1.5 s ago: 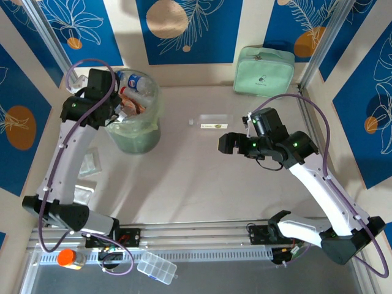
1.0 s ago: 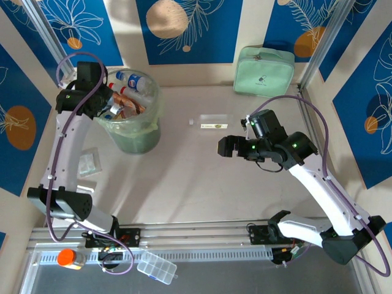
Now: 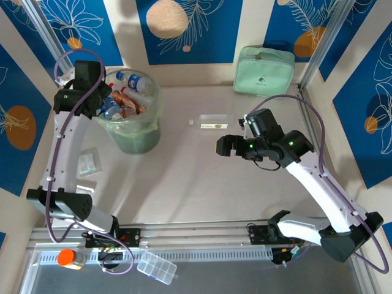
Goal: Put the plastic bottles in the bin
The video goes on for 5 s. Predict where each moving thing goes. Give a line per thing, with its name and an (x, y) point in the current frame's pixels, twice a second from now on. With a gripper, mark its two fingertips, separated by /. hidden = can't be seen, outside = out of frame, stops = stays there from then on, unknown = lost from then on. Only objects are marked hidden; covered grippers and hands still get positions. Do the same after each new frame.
clear bottle with white cap: (212, 121) (212, 121) (212, 121) (212, 121) (212, 121) (212, 122) (212, 122) (215, 131) (210, 137) (206, 141) (205, 141)
robot's left gripper: (86, 103)/(99, 89) (95, 102)/(102, 96) (99, 100)/(113, 89) (109, 120)/(129, 111) (108, 139)/(127, 133) (108, 143)/(128, 138) (109, 143)/(133, 142) (142, 139)/(161, 139) (181, 133)/(201, 136) (196, 131)/(212, 135) (202, 134)/(211, 137)
robot's right gripper: (220, 149)/(242, 151) (220, 149)/(242, 151) (217, 133)/(239, 135) (219, 112)/(233, 129) (223, 113)/(227, 131) (223, 117)/(225, 129) (222, 115)/(226, 125) (225, 117)/(232, 125) (216, 119)/(226, 124) (207, 121)/(217, 126) (206, 122)/(216, 125)

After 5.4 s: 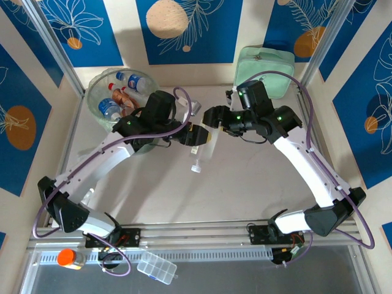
clear bottle with white cap: (205, 142) (201, 135) (171, 106) (128, 89) (125, 91) (128, 90) stops
robot's left gripper: (203, 135)/(210, 138) (200, 133)/(208, 135) (166, 101)/(177, 101) (102, 89)/(111, 80) (115, 89)/(122, 79) (112, 95)/(122, 80) (115, 71)/(125, 62) (121, 75)/(132, 67) (150, 76)/(174, 76) (151, 149)/(171, 163) (113, 157)/(137, 160)
robot's right gripper: (204, 121)/(217, 126) (205, 118)/(224, 122) (219, 120)/(239, 122) (220, 125)/(240, 127) (221, 130)/(242, 132) (223, 129)/(243, 131) (221, 129)/(242, 132) (221, 129)/(242, 132) (226, 111)/(251, 110) (224, 136)/(245, 126) (222, 145)/(243, 137)

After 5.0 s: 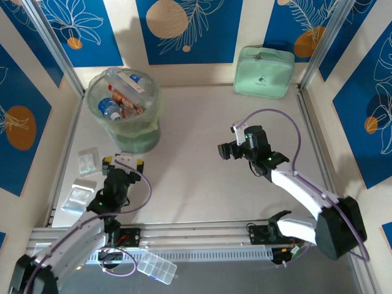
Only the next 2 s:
clear bottle with white cap: (127, 88) (129, 82) (131, 78) stops
water bottle with blue label: (110, 110) (113, 105) (117, 101) stops
green bin with plastic liner: (127, 111) (129, 107) (131, 103) stops
robot's left gripper: (112, 157)/(136, 160) (110, 149)/(132, 148) (116, 140)/(137, 141) stops
robot's right gripper: (223, 145)/(243, 137) (251, 140)/(271, 141) (249, 140)/(268, 140) (246, 137)/(266, 136) (247, 137)/(266, 136)

